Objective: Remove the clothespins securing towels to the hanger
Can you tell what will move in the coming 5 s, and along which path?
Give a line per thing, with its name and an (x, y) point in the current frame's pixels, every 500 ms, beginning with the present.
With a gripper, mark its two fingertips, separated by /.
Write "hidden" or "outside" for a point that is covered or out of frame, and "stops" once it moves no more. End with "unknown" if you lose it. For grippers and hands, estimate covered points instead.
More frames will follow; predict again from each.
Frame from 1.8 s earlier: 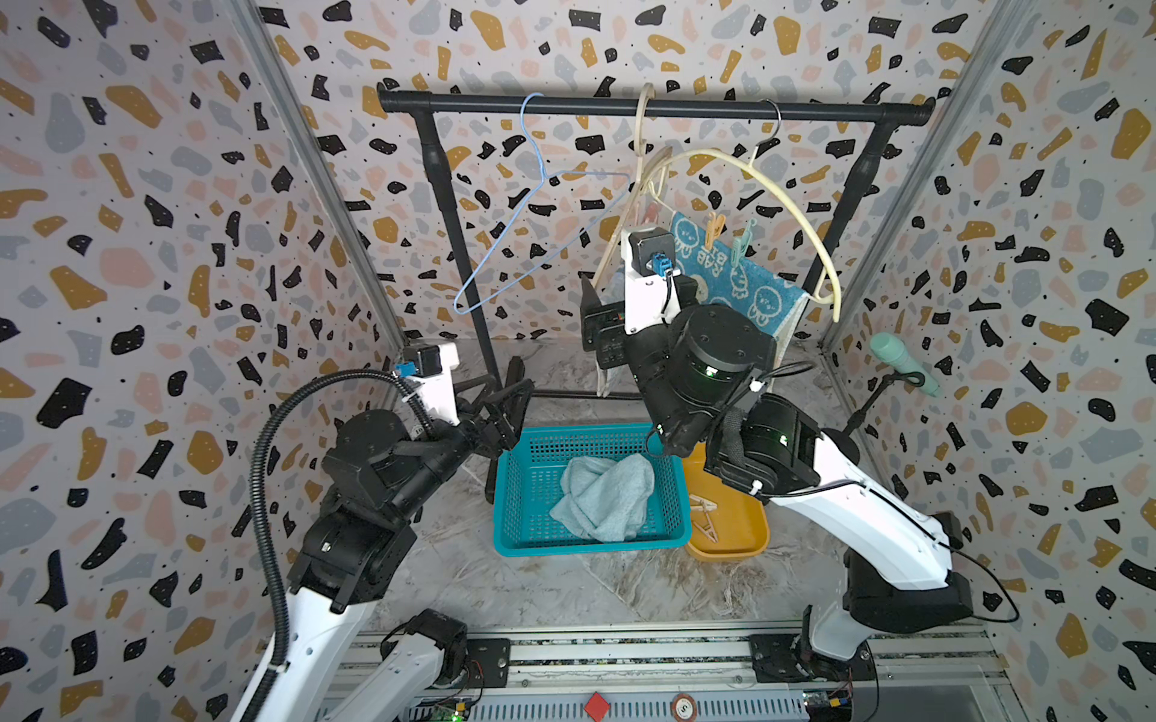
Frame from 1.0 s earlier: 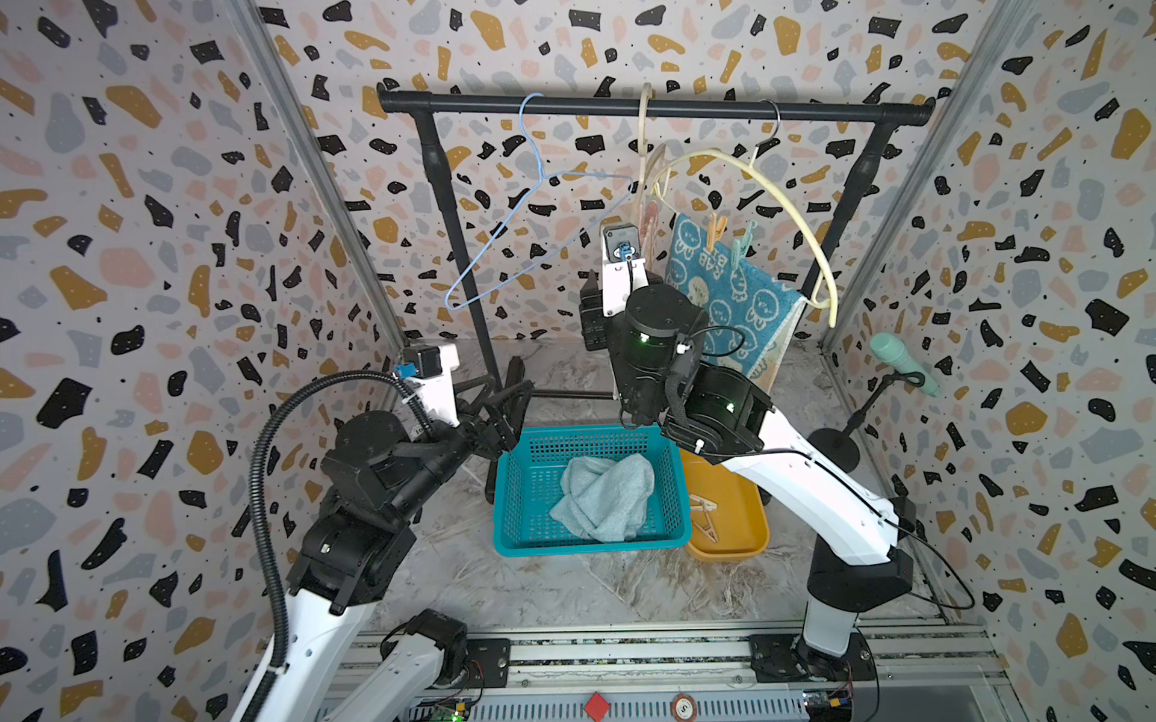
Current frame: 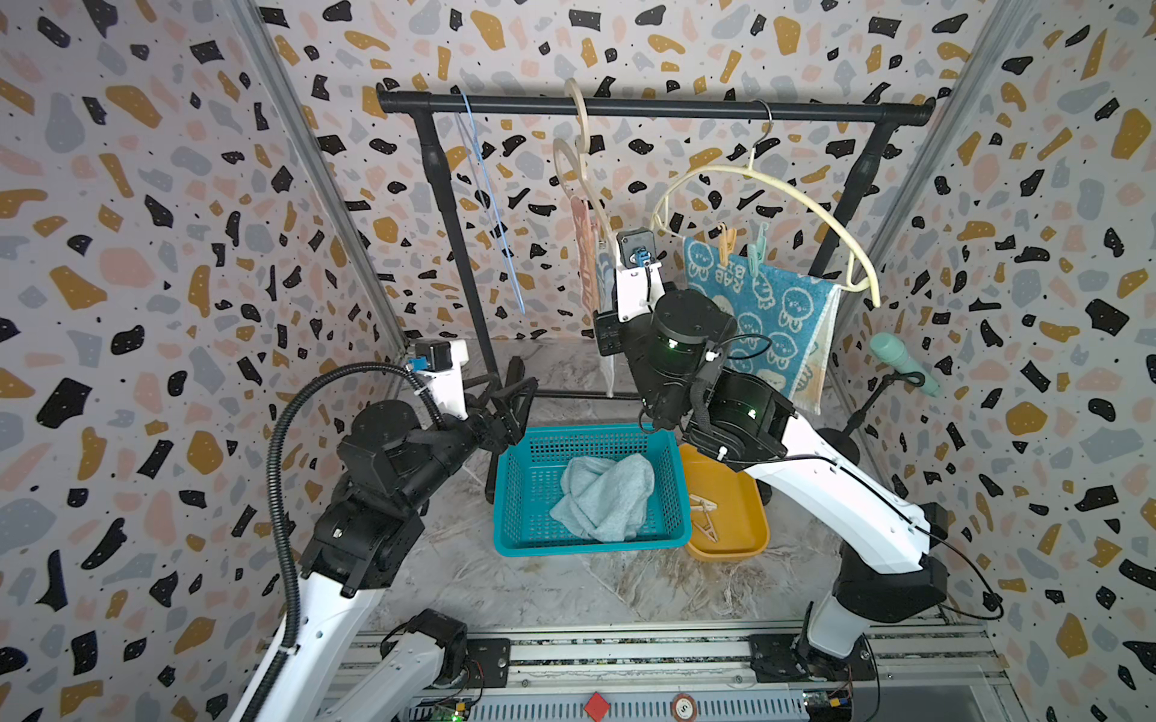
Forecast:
beige plastic hanger: (589, 209) (600, 180) (628, 212) (651, 266) (641, 308) (635, 312) (629, 309) (610, 340) (592, 371) (578, 393) (576, 395)
striped lettered towel: (594, 289) (592, 280) (629, 308) (647, 361) (645, 396) (642, 407) (637, 413) (620, 438) (604, 463) (592, 482) (589, 483)
grey clothespin: (598, 231) (612, 231) (641, 260) (659, 306) (653, 344) (650, 350) (645, 350) (627, 379) (608, 407) (593, 427) (590, 427)
pink clothespin: (583, 206) (591, 188) (619, 232) (637, 290) (630, 334) (622, 343) (613, 345) (596, 375) (579, 406) (567, 427) (565, 427)
light blue wire hanger: (489, 206) (500, 202) (486, 209) (522, 203) (499, 208) (487, 209) (479, 209) stops
cream hanger with blue towel: (762, 264) (719, 244) (736, 248) (726, 249) (720, 252) (715, 249) (710, 246) (711, 250) stops
robot's left gripper: (499, 375)/(534, 382) (502, 373)/(538, 379) (509, 366)/(545, 377) (529, 378)/(562, 392) (530, 377)/(562, 392) (534, 372)/(565, 388) (536, 367)/(566, 383) (533, 362)/(563, 378) (531, 370)/(560, 379) (535, 372)/(557, 377) (554, 377)/(575, 382)
robot's right gripper: (615, 272)/(620, 271) (642, 264)/(647, 263) (680, 295)/(685, 293) (717, 338)/(721, 336) (717, 370)/(720, 368) (717, 382)/(720, 379) (732, 372)/(734, 369) (686, 421)/(688, 419) (675, 424)/(676, 421) (666, 424)/(667, 422) (659, 423)/(660, 421)

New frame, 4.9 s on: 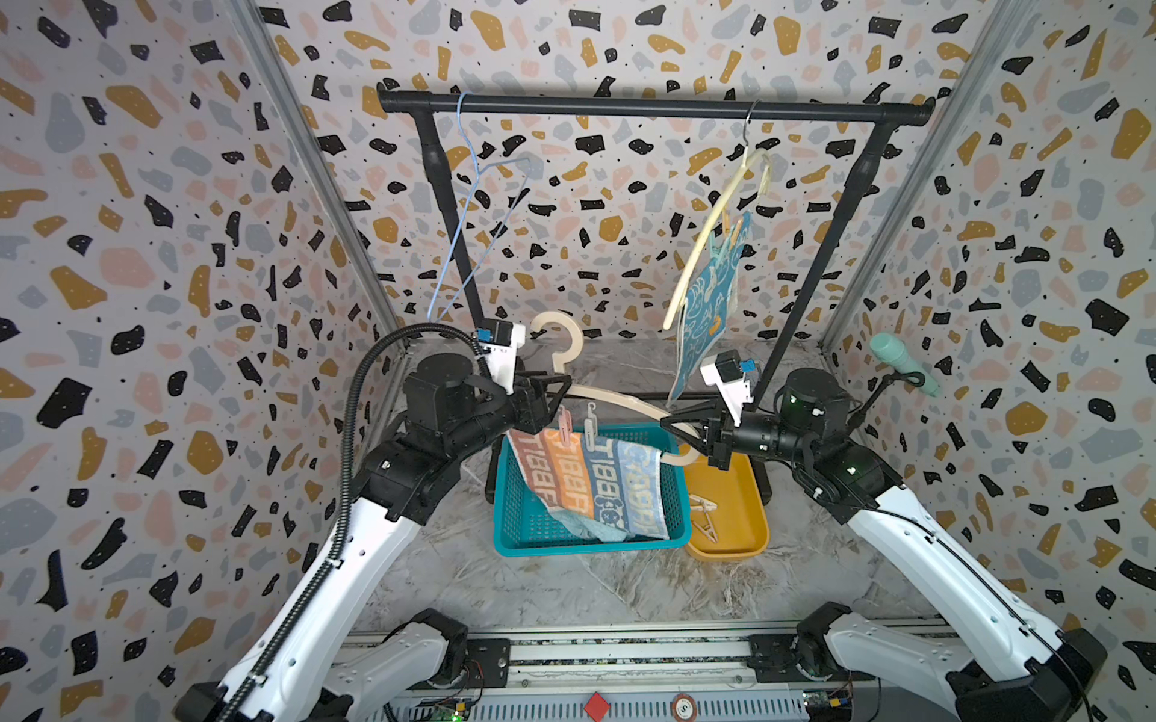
robot's right gripper: (661, 422)/(662, 420) (657, 426)/(658, 423) (655, 424)/(656, 422) (653, 424)/(657, 417) (664, 420)/(676, 399) (663, 439)/(675, 413) (622, 478)/(634, 449) (596, 476)/(612, 449) (587, 458)/(607, 431) (580, 452)/(602, 427) (580, 447)/(604, 424)

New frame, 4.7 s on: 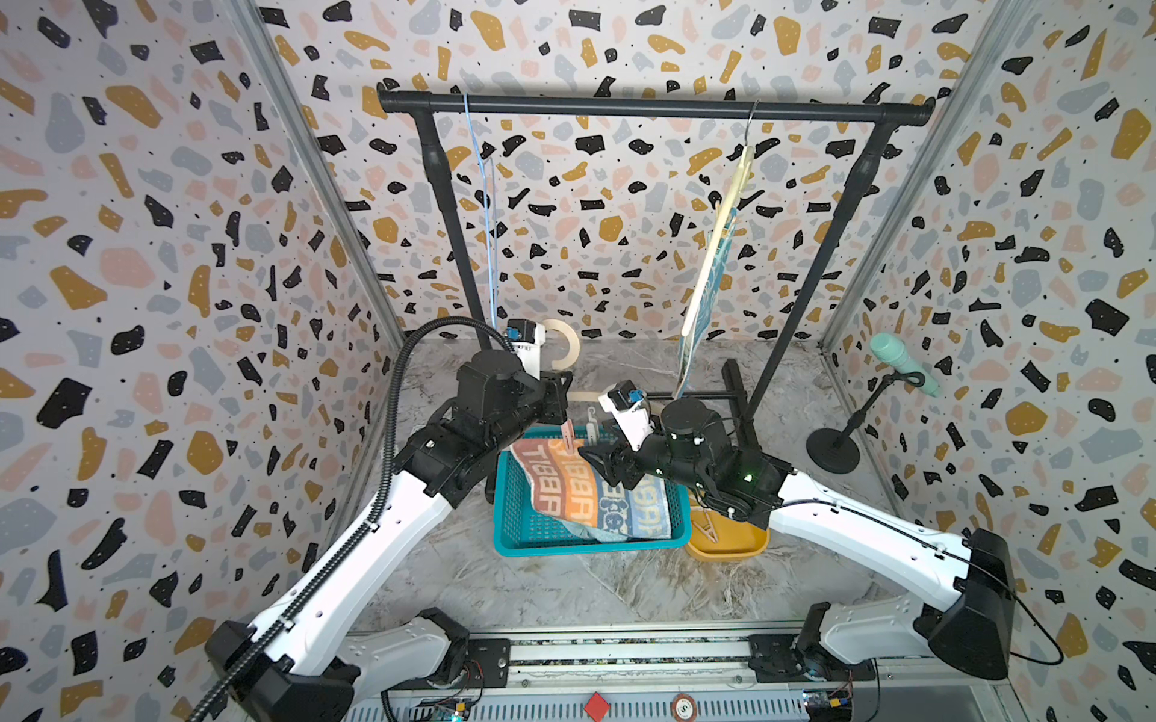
robot's right gripper: (580, 449)/(603, 425) (580, 448)/(604, 424) (576, 445)/(600, 422) (577, 443)/(599, 423) (582, 438)/(597, 424) (583, 436)/(597, 423) (586, 434)/(596, 424) (587, 432)/(595, 425) stops

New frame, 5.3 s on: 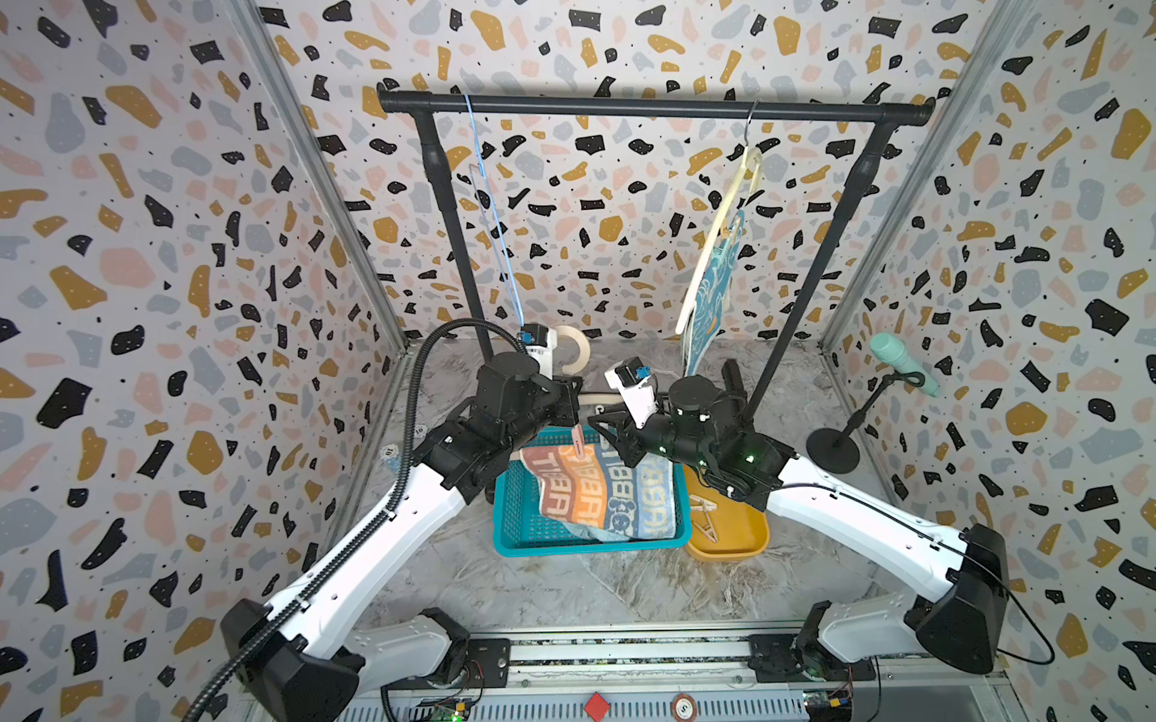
beige plastic hanger: (587, 401) (581, 400) (567, 398) (565, 401) (562, 403) (563, 404) (566, 405) (569, 406) stops
grey clothespin: (600, 426) (606, 428) (623, 431) (666, 447) (697, 457) (709, 468) (713, 480) (713, 490) stops
pink clothespin: (578, 439) (570, 439) (554, 439) (549, 443) (546, 444) (547, 447) (549, 449) (552, 449) stops
robot's left gripper: (574, 381)/(581, 382) (569, 381)/(577, 381) (545, 376)/(553, 376) (541, 380)/(549, 381) (538, 380)/(546, 380) (539, 382)/(547, 382) (544, 385)/(552, 385) (548, 385)/(555, 386) stops
robot's right gripper: (590, 420)/(596, 414) (593, 423)/(599, 417) (617, 428)/(623, 423) (662, 444)/(669, 440) (694, 450)/(701, 448) (711, 455)/(718, 455) (709, 469)/(716, 469) (713, 474)/(721, 475) (705, 478)/(729, 480) (713, 448)/(737, 450) (697, 443)/(716, 435)

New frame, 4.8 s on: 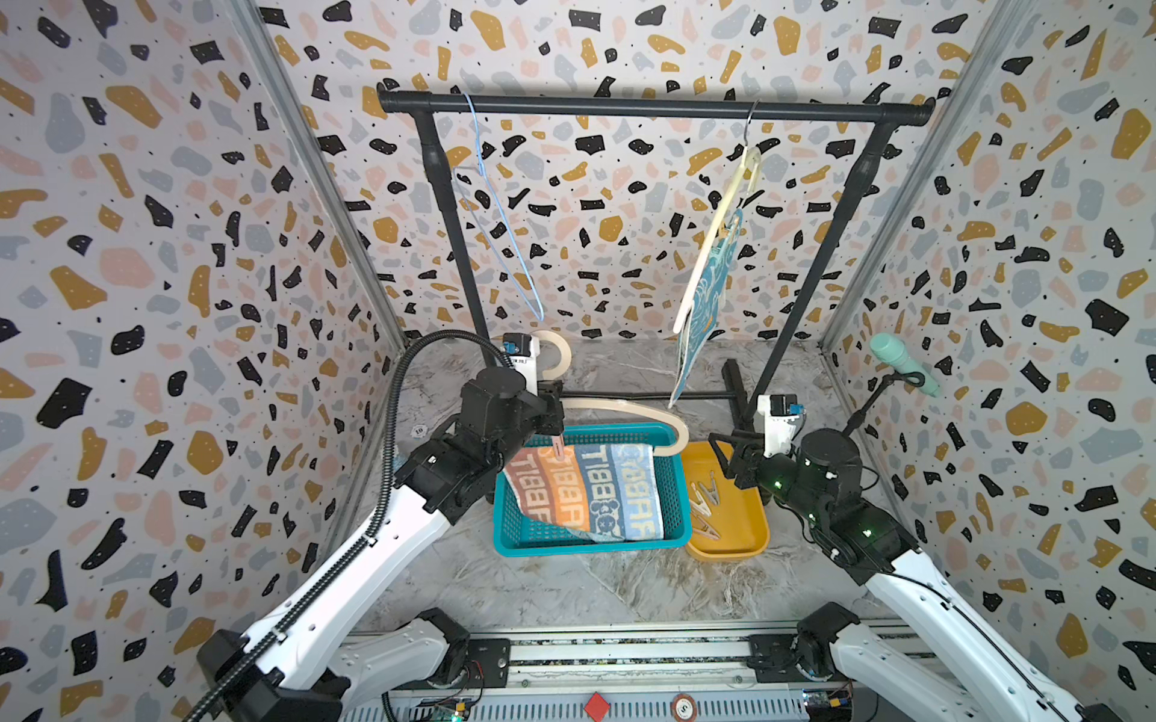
robot's right gripper: (710, 437)/(731, 434) (672, 463)/(689, 448) (631, 475)/(646, 456) (603, 465)/(621, 445) (583, 457)/(601, 436) (564, 456)/(583, 434) (559, 453)/(578, 432) (554, 449)/(574, 427) stops

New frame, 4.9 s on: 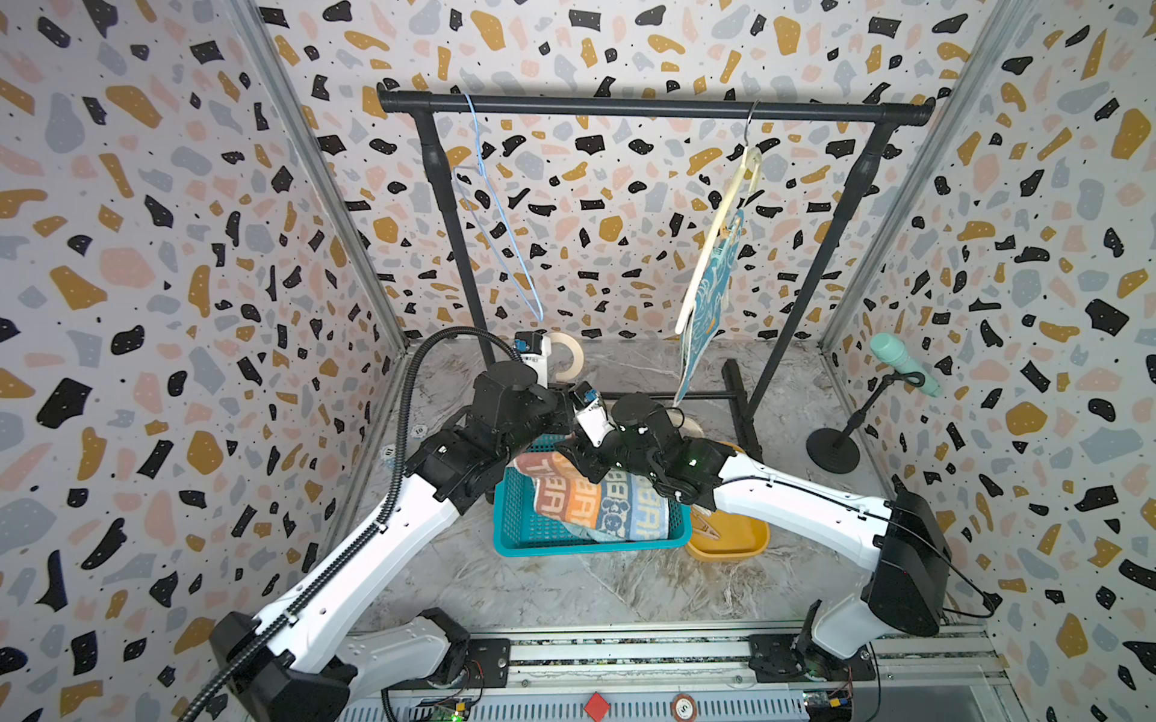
robot's right gripper: (554, 447)/(569, 432) (555, 446)/(567, 433) (557, 444)/(566, 435) (558, 443)/(565, 436) (558, 443)/(565, 436) (558, 442)/(564, 435) (561, 438)/(567, 431) (563, 432)/(568, 426) (564, 430)/(570, 424) (570, 427)/(575, 421) (584, 429)/(589, 423)

